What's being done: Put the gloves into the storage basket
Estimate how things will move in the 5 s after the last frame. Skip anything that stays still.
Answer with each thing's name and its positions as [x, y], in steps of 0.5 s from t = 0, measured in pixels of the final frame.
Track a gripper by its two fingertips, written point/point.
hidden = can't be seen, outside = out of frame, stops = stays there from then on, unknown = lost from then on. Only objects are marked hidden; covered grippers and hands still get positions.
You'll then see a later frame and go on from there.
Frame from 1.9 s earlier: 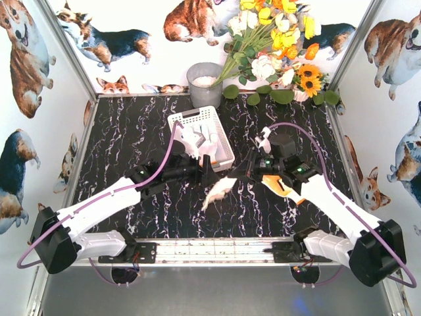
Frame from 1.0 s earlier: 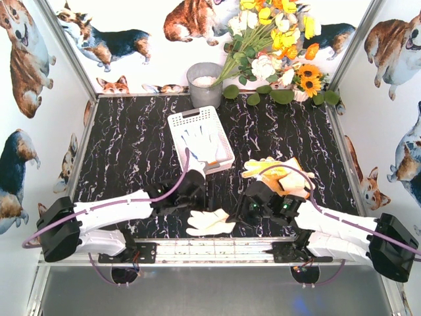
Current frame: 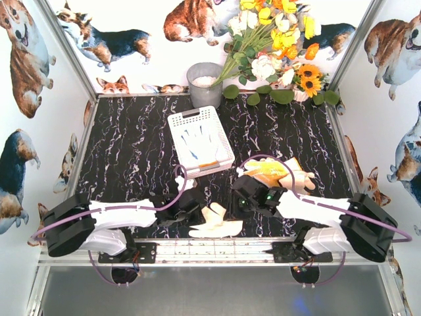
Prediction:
cream knit glove: [213, 222] [214, 216] [216, 212] [218, 211] [219, 208] [219, 205] [219, 203] [219, 201] stops
robot's left gripper: [205, 221]/[205, 221] [207, 206]/[207, 206] [218, 191]/[220, 192] [217, 211]/[218, 211] [221, 207]/[222, 207] [222, 201]/[224, 201] [223, 210]/[224, 210] [222, 208]/[223, 208] [216, 207]/[217, 207] [215, 195]/[228, 197] [166, 154]/[187, 154]
robot's right gripper: [224, 218]/[227, 218] [225, 217]/[230, 217] [232, 207]/[237, 207] [230, 219]/[232, 219] [225, 228]/[227, 228] [226, 221]/[229, 221] [229, 218]/[232, 219] [222, 213]/[224, 213] [227, 208]/[232, 209] [245, 190]/[258, 193] [276, 180]/[295, 189]

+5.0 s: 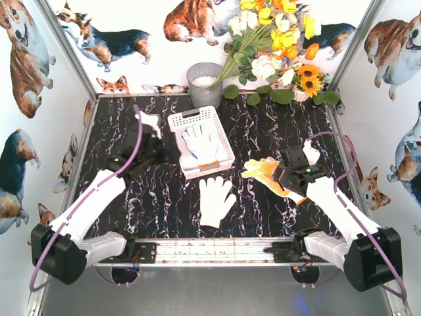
cream glove with dark cuff trim: [296, 178] [289, 178] [281, 177] [271, 177] [250, 176] [249, 175] [253, 181] [237, 193] [225, 203] [222, 201] [222, 198]
robot's left gripper: [159, 154]/[181, 153] [149, 161]/[170, 160] [151, 159]/[171, 159] [185, 161]/[201, 167] [231, 163]/[247, 176] [237, 171]/[247, 178] [246, 183]/[257, 190] [197, 190]/[216, 195] [179, 190]/[199, 189] [195, 198]/[210, 198] [198, 207]/[208, 207]
robot's right gripper: [278, 180]/[296, 189] [277, 180]/[294, 189] [287, 180]/[287, 180] [274, 168]/[274, 168] [253, 166]/[253, 166] [249, 165]/[249, 165] [247, 165]/[247, 165] [226, 182]/[226, 182] [207, 205]/[210, 204] [233, 197]/[241, 198] [237, 210]/[244, 214]

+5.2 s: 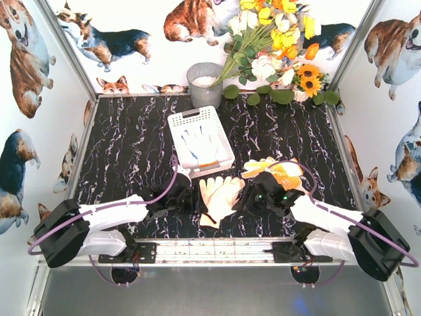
cream glove with dark cuff trim: [222, 198] [221, 197] [220, 197] [222, 194] [217, 188] [207, 181] [202, 184] [203, 190] [205, 196] [208, 199] [210, 202]
robot's left gripper: [199, 211]/[207, 210] [203, 211]/[208, 211] [206, 211]/[206, 211] [210, 202]/[210, 202] [205, 192]/[205, 192] [195, 181]/[195, 181] [191, 186]/[191, 186] [195, 207]/[195, 207] [200, 216]/[200, 216] [198, 216]/[203, 214] [195, 205]/[205, 202]
robot's right gripper: [233, 208]/[240, 213] [227, 208]/[233, 213] [227, 209]/[228, 210] [236, 201]/[236, 201] [230, 187]/[230, 188] [218, 178]/[218, 178] [211, 181]/[212, 182] [211, 190]/[211, 190] [217, 199]/[217, 199] [219, 202]/[219, 202] [220, 212]/[227, 214]

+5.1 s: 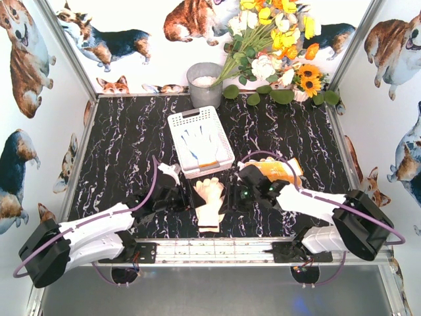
robot's left gripper: [195, 205]/[205, 202] [194, 214]/[201, 212] [197, 219]/[202, 218] [201, 222]/[203, 222] [202, 223]/[202, 223] [203, 225]/[203, 225] [201, 228]/[201, 228] [195, 227]/[202, 226] [203, 216]/[210, 216] [210, 216]/[214, 216] [211, 224]/[215, 224]
robot's right gripper: [219, 212]/[227, 214] [215, 214]/[220, 217] [213, 215]/[217, 217] [214, 217]/[216, 218] [216, 217]/[216, 217] [218, 220]/[218, 220] [218, 223]/[218, 223] [222, 216]/[230, 218] [226, 206]/[233, 209] [220, 210]/[226, 214] [222, 207]/[226, 210]

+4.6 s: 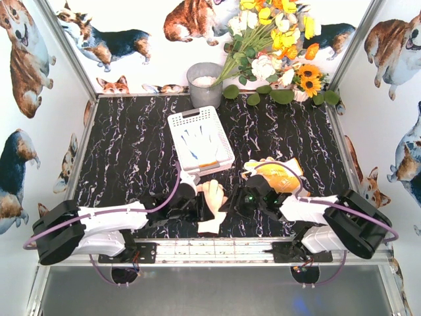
cream knit glove: [209, 206] [209, 207] [209, 208] [208, 209] [206, 210] [208, 211] [216, 211] [220, 211] stops
cream glove with dark cuff trim: [212, 205] [211, 207] [211, 208] [209, 209] [207, 210] [209, 211] [218, 211] [222, 211] stops
robot's left gripper: [209, 217]/[214, 217] [211, 224]/[215, 224] [210, 228]/[213, 228] [210, 230]/[214, 230] [211, 231]/[214, 231] [209, 226]/[218, 227] [194, 200]/[205, 198] [207, 190]/[214, 190] stops
robot's right gripper: [220, 210]/[226, 213] [222, 207]/[226, 209] [224, 206]/[226, 207] [222, 204]/[222, 204] [219, 205]/[219, 205] [221, 204]/[221, 204] [237, 210]/[238, 210] [244, 209]/[252, 211] [238, 212]/[245, 214] [233, 214]/[239, 216] [230, 219]/[237, 221]

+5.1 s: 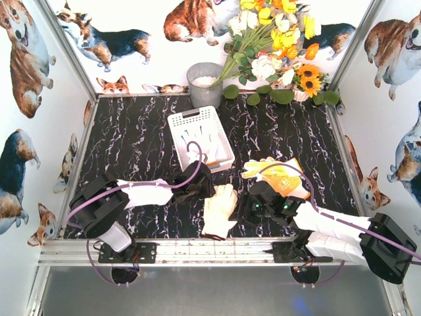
cream glove with dark cuff trim: [222, 211] [221, 211] [220, 211] [220, 211] [219, 212] [219, 212] [219, 212] [218, 213] [216, 215] stops
robot's left gripper: [211, 191]/[214, 191] [213, 191]/[213, 191] [212, 188]/[212, 188] [208, 188]/[208, 188] [207, 189]/[207, 189] [201, 186]/[209, 187] [214, 204]/[216, 204] [216, 221]/[217, 221] [213, 225]/[215, 225] [212, 226]/[213, 226] [212, 222]/[218, 222]
robot's right gripper: [230, 219]/[237, 221] [230, 221]/[233, 223] [230, 221]/[230, 221] [228, 220]/[228, 220] [227, 223]/[228, 223] [230, 207]/[236, 209] [230, 198]/[236, 201] [226, 196]/[232, 199] [219, 194]/[223, 197] [219, 185]/[221, 188] [233, 184]/[238, 187]

